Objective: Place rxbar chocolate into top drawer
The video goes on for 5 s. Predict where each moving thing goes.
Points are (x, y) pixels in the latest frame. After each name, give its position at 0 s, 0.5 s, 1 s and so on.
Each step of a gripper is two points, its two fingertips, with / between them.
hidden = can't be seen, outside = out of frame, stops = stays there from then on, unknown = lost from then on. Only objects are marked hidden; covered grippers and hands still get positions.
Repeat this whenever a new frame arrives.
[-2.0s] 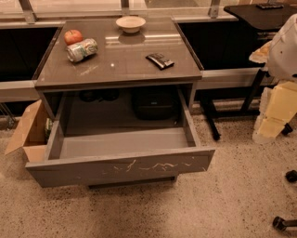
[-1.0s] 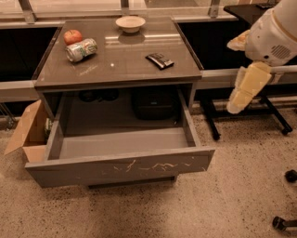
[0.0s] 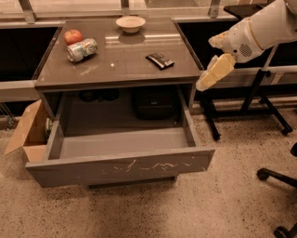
black rxbar chocolate bar: (160, 61) (160, 61) (160, 61) (160, 61) (160, 61) (160, 61) (160, 61) (159, 60) (159, 59) (158, 58) (155, 51)
robot gripper: (198, 88)/(210, 41) (185, 84)/(197, 41) (169, 76)/(185, 39) (162, 72)/(183, 39) (160, 73)/(181, 40) (154, 71)/(179, 42) (150, 69)/(177, 44) (148, 67)/(173, 45) (146, 64)/(166, 48) (149, 60)/(161, 50) (148, 53)/(157, 43)

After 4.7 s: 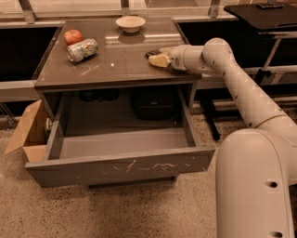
black rxbar chocolate bar: (158, 58) (154, 48) (150, 38) (144, 39) (128, 44) (119, 49) (114, 60) (108, 79) (107, 99) (105, 104) (105, 112)
robot gripper: (149, 59)/(160, 50) (148, 50)/(156, 40) (146, 40)/(151, 29) (141, 41)/(146, 30) (126, 47)/(129, 35) (118, 53)/(118, 41) (113, 64)/(112, 51) (108, 83)/(107, 69) (107, 104)/(105, 90) (105, 109)/(103, 96) (105, 116)/(104, 104)

